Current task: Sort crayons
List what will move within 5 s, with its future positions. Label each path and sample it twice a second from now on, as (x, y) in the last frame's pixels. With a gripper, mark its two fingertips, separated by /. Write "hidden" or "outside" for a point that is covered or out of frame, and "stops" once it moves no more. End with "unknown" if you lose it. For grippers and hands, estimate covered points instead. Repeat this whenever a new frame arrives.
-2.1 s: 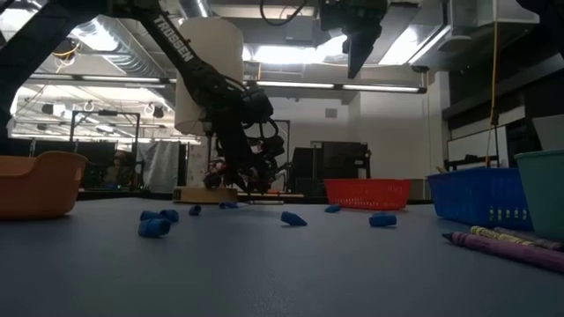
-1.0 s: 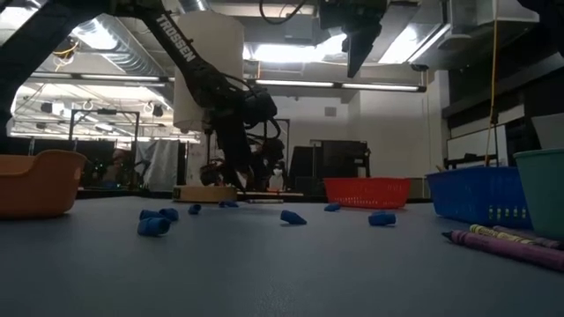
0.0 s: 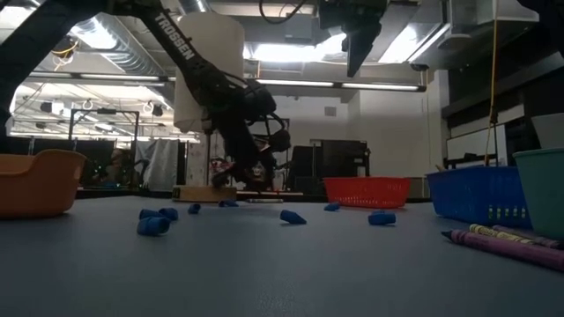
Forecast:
table lamp with white shade: (208, 107) (207, 107) (205, 107) (199, 108) (193, 108) (188, 107) (191, 106) (195, 105) (202, 107) stops
robot's left gripper: (262, 197)/(271, 192) (291, 175)/(298, 169) (288, 163)/(296, 158) (278, 184)/(286, 181) (278, 189)/(286, 185) (278, 191)/(286, 186) (302, 179)/(308, 173) (312, 170)/(319, 164) (324, 156)/(330, 149) (331, 142)/(336, 136) (334, 141)/(339, 141)
robot's right gripper: (352, 72)/(350, 77) (352, 72)/(351, 77) (352, 72)/(350, 77) (352, 72)/(350, 77) (351, 72)/(350, 77) (351, 72)/(350, 77) (352, 72)/(350, 77) (356, 63)/(353, 68) (362, 50)/(358, 55) stops

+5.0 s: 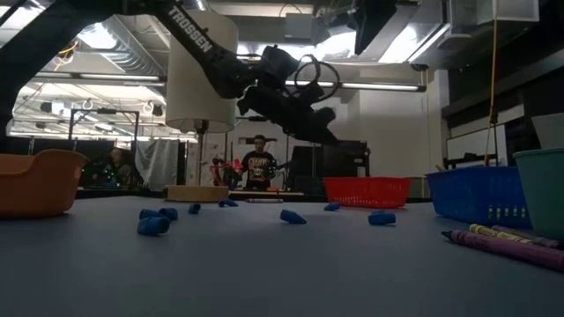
table lamp with white shade: (201, 107) (201, 107) (200, 107) (198, 106) (192, 105) (190, 105) (190, 105) (196, 106) stops
robot's left gripper: (334, 141)/(339, 141) (323, 161)/(324, 162) (304, 156)/(304, 156) (284, 164)/(284, 164) (271, 183)/(271, 183) (270, 190)/(270, 190) (270, 203)/(270, 203) (270, 202)/(270, 202) (274, 199)/(274, 199) (276, 196)/(276, 196) (268, 200)/(268, 200)

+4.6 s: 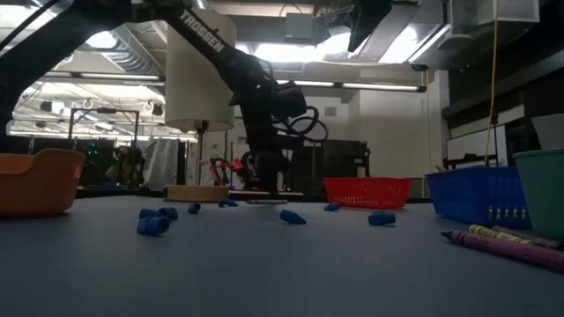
gray crayon: (267, 202) (275, 203) (283, 205) (289, 206) (294, 207) (298, 208) (298, 208) (297, 208) (298, 203) (305, 179) (312, 155)
robot's left gripper: (275, 195)/(275, 195) (267, 201)/(267, 201) (280, 199)/(280, 199) (298, 126)/(298, 126) (268, 39)/(268, 39) (227, 39)/(227, 39) (226, 51)/(226, 51) stops
robot's right gripper: (354, 46)/(351, 51) (354, 46)/(351, 51) (359, 46)/(355, 52) (382, 42)/(375, 51) (360, 83)/(354, 90) (304, 119)/(298, 123) (290, 190)/(288, 189) (298, 213)/(298, 211) (299, 214)/(299, 213) (300, 205)/(300, 205) (313, 159)/(313, 158)

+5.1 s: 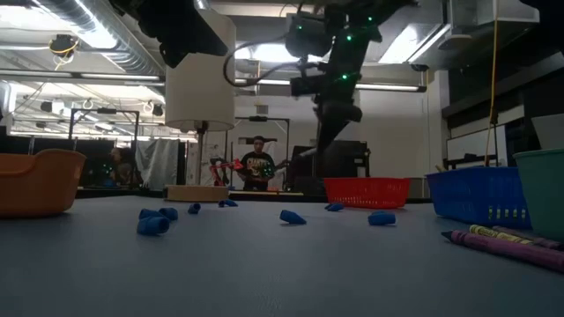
gray crayon: (314, 151) (341, 150) (363, 149) hidden hidden hidden hidden hidden hidden hidden hidden
robot's right gripper: (319, 151)/(318, 150) (352, 147)/(352, 145) (362, 151)/(362, 149) (366, 154)/(365, 147) (390, 153)/(386, 155) (410, 137)/(393, 141) (464, 112)/(428, 118) (471, 154)/(429, 150) (484, 190)/(434, 180) (502, 211)/(447, 200) (514, 206)/(459, 197)

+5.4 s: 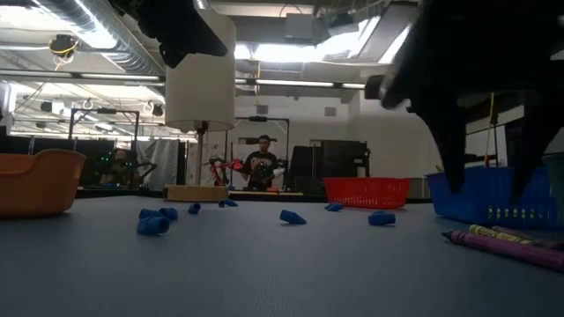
yellow crayon: (506, 238) (506, 238) (506, 238) (503, 238) (495, 240) (462, 190) (450, 116) (553, 95) hidden hidden hidden
purple crayon: (509, 250) (509, 250) (509, 250) (507, 250) (466, 253) (371, 251) (266, 247) (194, 243) (152, 239) (146, 239) (144, 239)
robot's left gripper: (226, 53)/(226, 53) (226, 53)/(226, 53) (226, 53)/(226, 53) (226, 53)/(226, 53) (226, 53)/(226, 53) (226, 53)/(226, 53) (213, 48)/(213, 48) (215, 61)/(202, 39) (188, 66)/(166, 39) (164, 94)/(150, 65) (143, 52)/(146, 11)
robot's right gripper: (512, 202)/(459, 193) (492, 199)/(438, 190) (494, 227)/(438, 216) (502, 245)/(448, 232) (484, 242)/(470, 238) (467, 224)/(458, 222) (453, 125)/(446, 124) outside outside outside outside

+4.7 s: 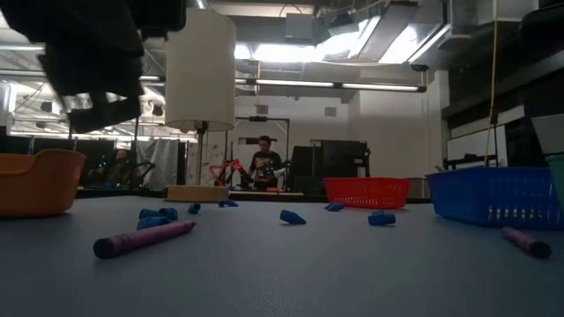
purple crayon: (144, 239) (144, 239) (144, 239) (142, 238) (138, 237) (137, 237) (139, 236) (127, 195) (90, 76) (11, 81) hidden
robot's left gripper: (144, 94)/(136, 58) (168, 25)/outside (141, 96)/(160, 65) (142, 187)/(162, 178) (134, 235)/(155, 232) (113, 253)/(134, 253) (118, 255)/(123, 255) (122, 210)/(123, 210) (83, 84)/(84, 84) outside outside
robot's right gripper: outside outside outside outside outside outside outside outside outside outside/(558, 138) outside/(512, 149)

